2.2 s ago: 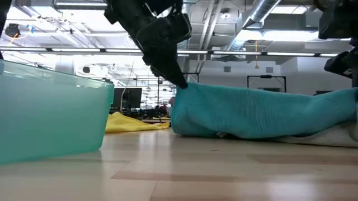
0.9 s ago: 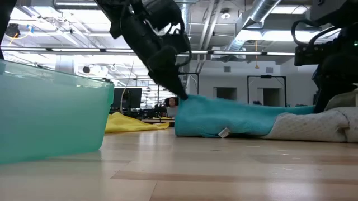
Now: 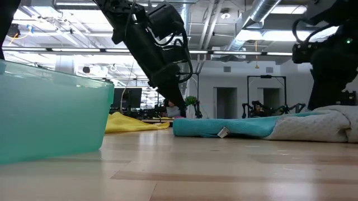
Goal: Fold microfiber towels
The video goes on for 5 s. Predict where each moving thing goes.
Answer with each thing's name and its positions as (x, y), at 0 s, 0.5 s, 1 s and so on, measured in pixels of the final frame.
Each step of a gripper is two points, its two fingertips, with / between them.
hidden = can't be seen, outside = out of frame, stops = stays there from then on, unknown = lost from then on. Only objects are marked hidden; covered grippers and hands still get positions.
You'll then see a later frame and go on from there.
teal microfiber towel: (243, 126) (244, 126) (245, 126) (262, 126) (263, 127) (264, 128) (266, 128) (266, 128) (265, 128) stops
light grey towel: (324, 124) (324, 126) (327, 129) (333, 134) stops
robot's left gripper: (182, 106)/(184, 106) (199, 97)/(200, 96) (197, 120)/(198, 120) (192, 123)/(192, 123) (190, 125)/(190, 125) (191, 121)/(192, 121) (196, 100)/(196, 100) (195, 120)/(195, 120) (184, 137)/(184, 137) (193, 108)/(193, 108) (209, 113)/(209, 113)
robot's right gripper: (310, 107)/(313, 108) (335, 88)/(336, 100) outside outside (321, 85)/(325, 93) (325, 129)/(329, 130) (326, 132)/(330, 133) (326, 132)/(330, 133) (336, 136)/(337, 136) (325, 116)/(326, 119) (327, 110)/(349, 122)

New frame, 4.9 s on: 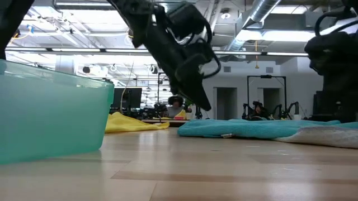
teal microfiber towel: (263, 129) (262, 129) (262, 128) (262, 128) (261, 128) (254, 128) (245, 128) (237, 129) (228, 131) (224, 132) (225, 132)
light grey towel: (333, 136) (333, 136) (333, 136) (334, 136) (334, 136) (331, 133) (330, 132) (324, 130) (315, 128) (302, 126) (302, 126)
light blue towel: hidden hidden hidden hidden hidden hidden hidden hidden (228, 127) (214, 128) (214, 128)
robot's left gripper: (209, 108)/(209, 108) (205, 134)/(205, 134) (199, 139)/(199, 139) (195, 141)/(195, 141) (194, 142)/(194, 142) (194, 142)/(194, 142) (185, 145)/(185, 145) (170, 153)/(170, 153) (169, 154)/(169, 154) (169, 154)/(169, 154) (172, 150)/(172, 150)
robot's right gripper: (323, 107)/(341, 119) (335, 114)/outside outside (352, 118)/outside (329, 132)/(330, 132) (297, 122)/(298, 122) (287, 100)/(288, 100) (322, 125)/(323, 125) (274, 132)/(275, 132) (256, 104)/(257, 104) (274, 132)/(274, 133)

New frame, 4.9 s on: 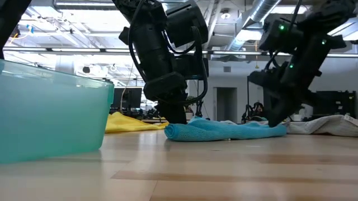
teal microfiber towel: (224, 132) (228, 132) (263, 136) (264, 136) (265, 135) (264, 133) (243, 125) (215, 122) (203, 123) (198, 124) (193, 127)
robot's left gripper: (170, 153)/(170, 153) (151, 109)/(151, 109) (173, 101)/(173, 101) (183, 116)/(183, 116) (186, 115)/(186, 115) (187, 114)/(187, 114) (188, 114)/(188, 114) (165, 130)/(165, 130) (165, 130)/(165, 130) (153, 130)/(153, 130) (152, 86)/(152, 86)
robot's right gripper: (271, 126)/(271, 126) (301, 138)/(302, 139) (357, 129)/outside outside (334, 138)/outside (335, 125)/(337, 125) (261, 83)/(263, 85) (200, 96)/(202, 97) (184, 97)/(191, 102) (174, 80)/(193, 94) (229, 83)/(250, 93)

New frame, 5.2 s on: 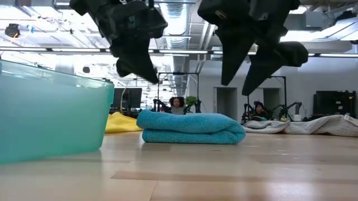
teal microfiber towel: (191, 128) (191, 128) (191, 128) (187, 128) (195, 129) (201, 130) (201, 130) (206, 130) (202, 119) (215, 130) (202, 126)
robot's left gripper: (158, 79)/(158, 79) (172, 65)/(172, 57) (172, 77)/(174, 64) (159, 117)/(160, 112) (164, 134)/(167, 129) (166, 132)/(169, 128) (166, 119)/(169, 113) (146, 55)/(149, 47) (96, 29)/(96, 13) (80, 49)/(80, 36) (80, 48)/(81, 34)
robot's right gripper: (226, 81)/(247, 91) (258, 52)/(277, 63) (233, 89)/(255, 105) (205, 85)/(210, 93) (197, 108)/(195, 113) (194, 127)/(191, 129) (200, 143)/(198, 144) (201, 134)/(201, 134) (199, 103)/(199, 103) (204, 118)/(205, 125) (200, 141)/(196, 140)

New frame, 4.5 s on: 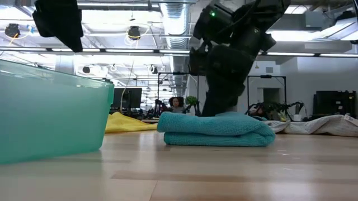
teal microfiber towel: (215, 130) (202, 126) (189, 122) (175, 117) (131, 36) (99, 37) (70, 58) (48, 84) (43, 106) (38, 124) (36, 132)
robot's left gripper: (80, 49)/(80, 36) (80, 48)/(81, 34) (78, 48)/(81, 33) (78, 5)/outside outside outside outside outside outside outside outside
robot's right gripper: (204, 118)/(205, 125) (200, 141)/(196, 140) (205, 147)/(204, 147) (171, 100)/(172, 101) (134, 20)/(135, 22) outside outside/(17, 1) (49, 35)/(48, 37) (35, 36)/(32, 40) (7, 12)/(10, 29) outside/(98, 10)

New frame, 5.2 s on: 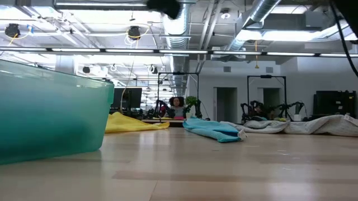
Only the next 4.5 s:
teal microfiber towel: (36, 132) (36, 132) (36, 132) (36, 132) (36, 133) (35, 133) (35, 133) (30, 131) (13, 118) (7, 124)
robot's left gripper: outside outside (13, 35)/(14, 31) outside outside outside outside outside outside outside
robot's right gripper: outside/(154, 5) outside outside outside outside outside outside stops

